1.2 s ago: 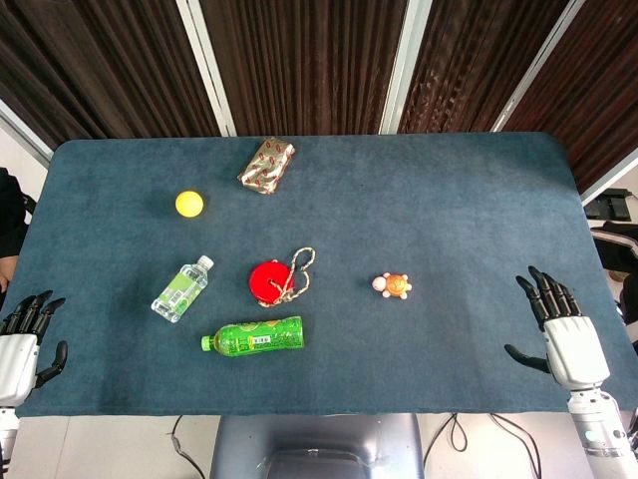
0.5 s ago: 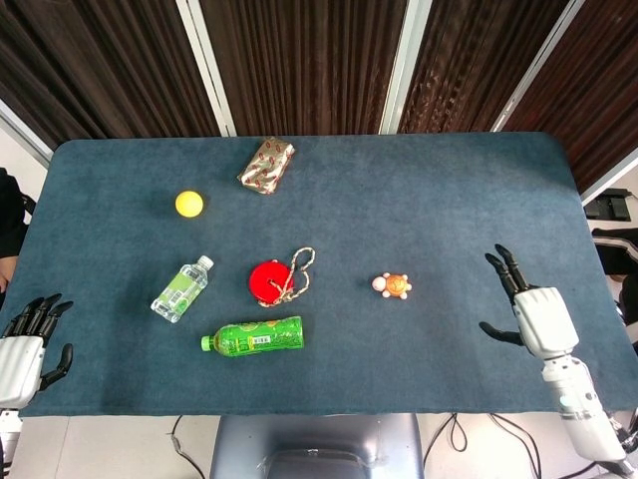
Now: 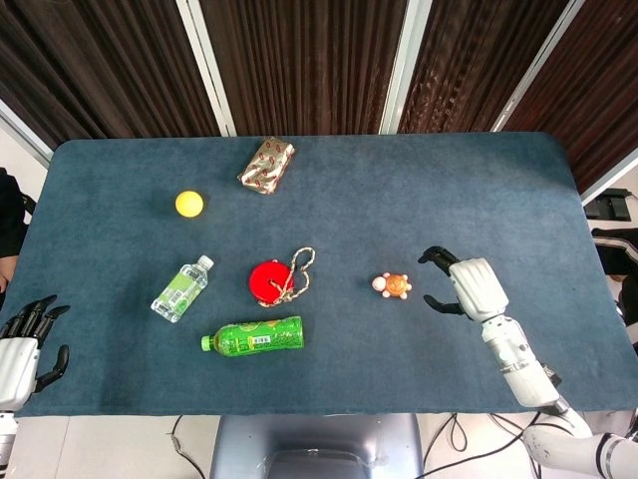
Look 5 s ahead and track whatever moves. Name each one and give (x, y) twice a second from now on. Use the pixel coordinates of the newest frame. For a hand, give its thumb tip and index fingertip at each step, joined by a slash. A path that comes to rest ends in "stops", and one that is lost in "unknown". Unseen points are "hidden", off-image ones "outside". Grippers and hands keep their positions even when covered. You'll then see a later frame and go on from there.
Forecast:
orange and pink toy turtle: (393, 285) (393, 285) (393, 285) (393, 285) (400, 283) (399, 285) (400, 284) (402, 285) (407, 285) stops
right robot hand: (424, 296)/(419, 261) (403, 292)/(397, 260) (394, 295)/(390, 268) (392, 295)/(390, 273) (396, 288)/(396, 275) (399, 294)/(396, 272) (400, 301)/(399, 261) (397, 297)/(397, 272) (399, 291)/(408, 287) (404, 300)/(406, 269) (418, 311)/(413, 250)

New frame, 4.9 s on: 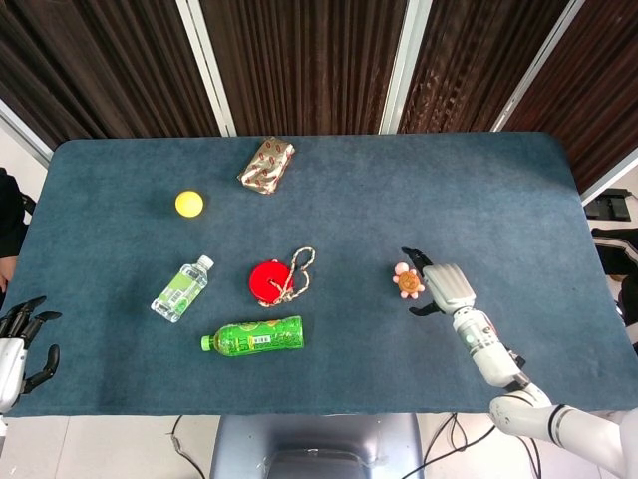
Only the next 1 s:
right robot hand: (410, 309)/(403, 249) (454, 319)/(455, 251) (529, 356)/(548, 286)

